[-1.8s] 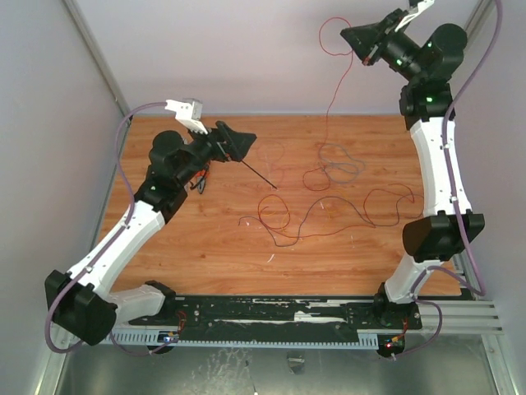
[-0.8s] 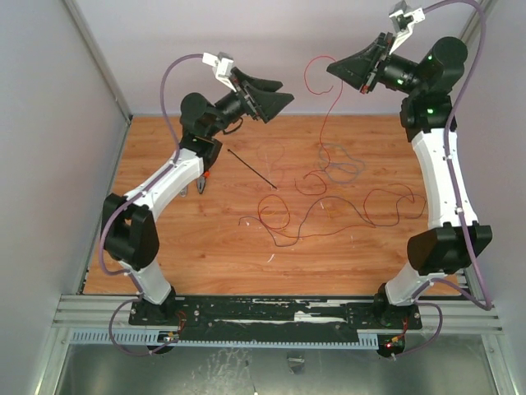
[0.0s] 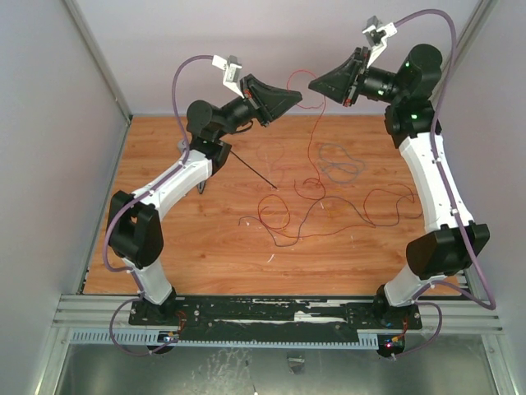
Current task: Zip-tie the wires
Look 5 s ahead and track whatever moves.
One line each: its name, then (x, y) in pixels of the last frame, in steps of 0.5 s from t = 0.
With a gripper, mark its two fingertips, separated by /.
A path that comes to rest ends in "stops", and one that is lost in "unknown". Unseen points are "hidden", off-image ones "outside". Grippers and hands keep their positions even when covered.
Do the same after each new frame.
red wire: (312, 136) (302, 129) (294, 122) (291, 117) (287, 115) (280, 103) (296, 140) (315, 185) (320, 209) (319, 213) (319, 215)
left gripper: (302, 98)/(301, 94) (299, 77)/(297, 72) (296, 59)/(294, 54) (294, 55)/(292, 50) (287, 51)/(285, 47) (258, 67)/(256, 62) (254, 142)/(253, 138) (266, 193)/(264, 189) (261, 209)/(259, 207) (258, 219)/(257, 217) (257, 224)/(246, 200)
right gripper: (308, 85)/(310, 88) (311, 135)/(321, 145) (309, 178)/(324, 193) (282, 186)/(295, 199) (275, 165)/(283, 174) (312, 136)/(314, 139) (359, 133)/(361, 135) (372, 164)/(375, 166) (369, 201)/(374, 205) (367, 207)/(376, 209) (364, 189)/(380, 190)

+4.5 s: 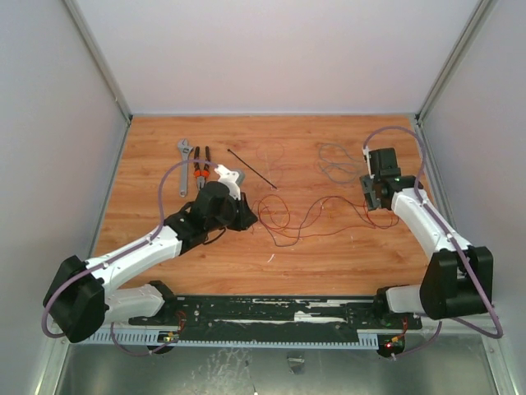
light blue wire: (339, 165) (339, 165) (339, 165) (339, 165) (338, 161) (327, 149) (314, 133) (306, 136) (303, 148) (304, 153) (310, 141)
left gripper: (258, 220)/(256, 217) (257, 225)/(246, 199) (246, 196)/(221, 178) (244, 195)/(219, 176) (246, 198)/(223, 178) (250, 189)/(226, 171) (254, 175)/(229, 162) (263, 178)/(243, 165) (281, 183)/(264, 169) (296, 177)/(290, 170) (276, 174)/(273, 170)
right gripper: (367, 207)/(376, 209) (364, 189)/(380, 189) (346, 169)/(361, 170) (344, 164)/(355, 164) (348, 166)/(352, 167) (344, 142)/(347, 143) (339, 109)/(341, 112) (336, 100)/(338, 103) (334, 109)/(336, 112) (337, 117)/(338, 121) (354, 126)/(355, 129)

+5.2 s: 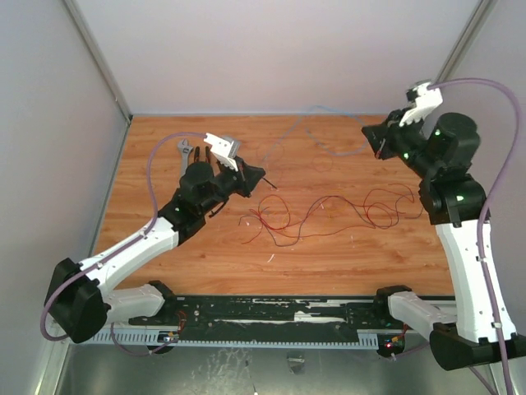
light blue wire: (312, 136) (319, 180) (322, 178) (318, 192) (313, 207) (312, 215) stops
left gripper: (265, 174)/(264, 170) (256, 196)/(254, 192) (272, 202)/(269, 200) (271, 209)/(269, 207) (268, 219)/(266, 218) (267, 228)/(263, 226) (269, 231)/(260, 226) (269, 209)/(256, 192) (251, 183)/(229, 167) (231, 175)/(200, 167) (232, 175)/(202, 168)
right gripper: (362, 129)/(363, 132) (383, 178)/(385, 181) (384, 171)/(386, 174) (377, 190)/(379, 193) (369, 206)/(372, 208) (368, 208)/(385, 209) (365, 202)/(405, 202) (347, 185)/(376, 186) (302, 173)/(318, 175) (265, 174)/(279, 175) (265, 177)/(273, 178)

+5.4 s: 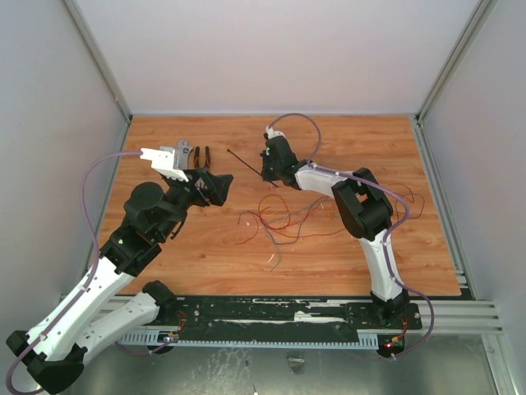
thin pink wire: (279, 160) (278, 142) (313, 107) (336, 104) (345, 116) (348, 123) (354, 149) (334, 146) (308, 133) (298, 127) (301, 125)
black zip tie: (252, 168) (255, 141) (245, 162) (242, 170) stops
left gripper: (233, 176)/(204, 169) (234, 176)/(208, 167) (252, 178)/(226, 163) (283, 178)/(261, 161) (325, 177)/(310, 161) (341, 176)/(336, 169) (333, 179)/(332, 175) (328, 146)/(326, 141) (324, 101)/(322, 96) (313, 79)/(312, 74) (298, 77)/(296, 72)
right gripper: (265, 179)/(268, 180) (270, 130)/(273, 132) (303, 86)/(306, 89) (326, 77)/(328, 80) (336, 89)/(338, 93) (347, 93)/(350, 96) (372, 133)/(375, 136) (362, 148)/(369, 158) (340, 152)/(351, 171) (330, 160)/(341, 178) (330, 170)/(335, 180)

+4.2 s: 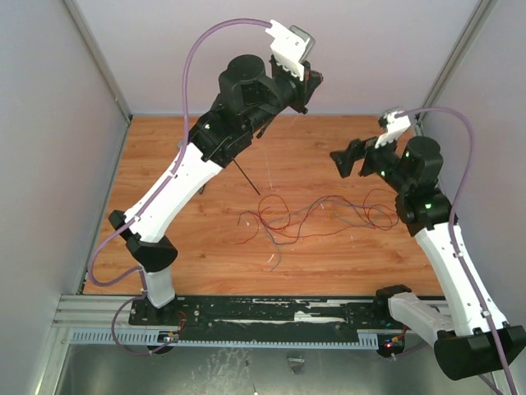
thin pink wire: (296, 128) (299, 126) (302, 124) (310, 154) (324, 188) (327, 210) (326, 220) (325, 225) (325, 226) (323, 228) (318, 229)
left gripper: (322, 81)/(321, 76) (307, 78)/(305, 73) (291, 75)/(289, 71) (237, 109)/(235, 105) (239, 166)/(238, 163) (250, 209)/(249, 206) (252, 227)/(250, 223) (256, 235)/(249, 220) (258, 234)/(245, 206) (257, 231)/(242, 202) (258, 228)/(240, 199)
right gripper: (330, 154)/(344, 177) (330, 164)/(338, 179) (330, 175)/(333, 181) (393, 174)/(395, 178) (416, 190)/(419, 194) (410, 202)/(413, 206) (406, 208)/(409, 212) (403, 210)/(409, 216) (399, 203)/(410, 213) (386, 189)/(402, 198) (358, 184)/(375, 192)

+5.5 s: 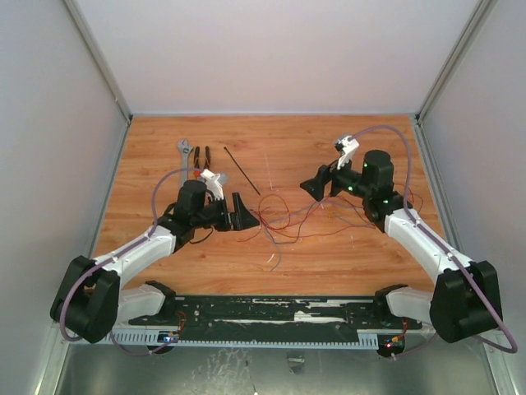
thin pink wire: (300, 234) (292, 239) (288, 245) stops
black zip tie: (242, 170) (242, 170) (242, 170) (242, 170) (242, 170) (242, 171) (244, 172) (254, 179) (259, 181) stops
left gripper: (260, 223)/(236, 193) (258, 244)/(231, 209) (236, 191)/(202, 172) (224, 185)/(188, 172) (215, 181)/(177, 172) stops
right gripper: (300, 184)/(319, 201) (286, 192)/(305, 207) (272, 170)/(286, 185) (253, 165)/(266, 170) (237, 163)/(248, 161) (236, 167)/(243, 166) (238, 170)/(242, 170) (253, 181)/(257, 181) (255, 180)/(261, 179) (248, 170)/(256, 168) (247, 167)/(251, 167)

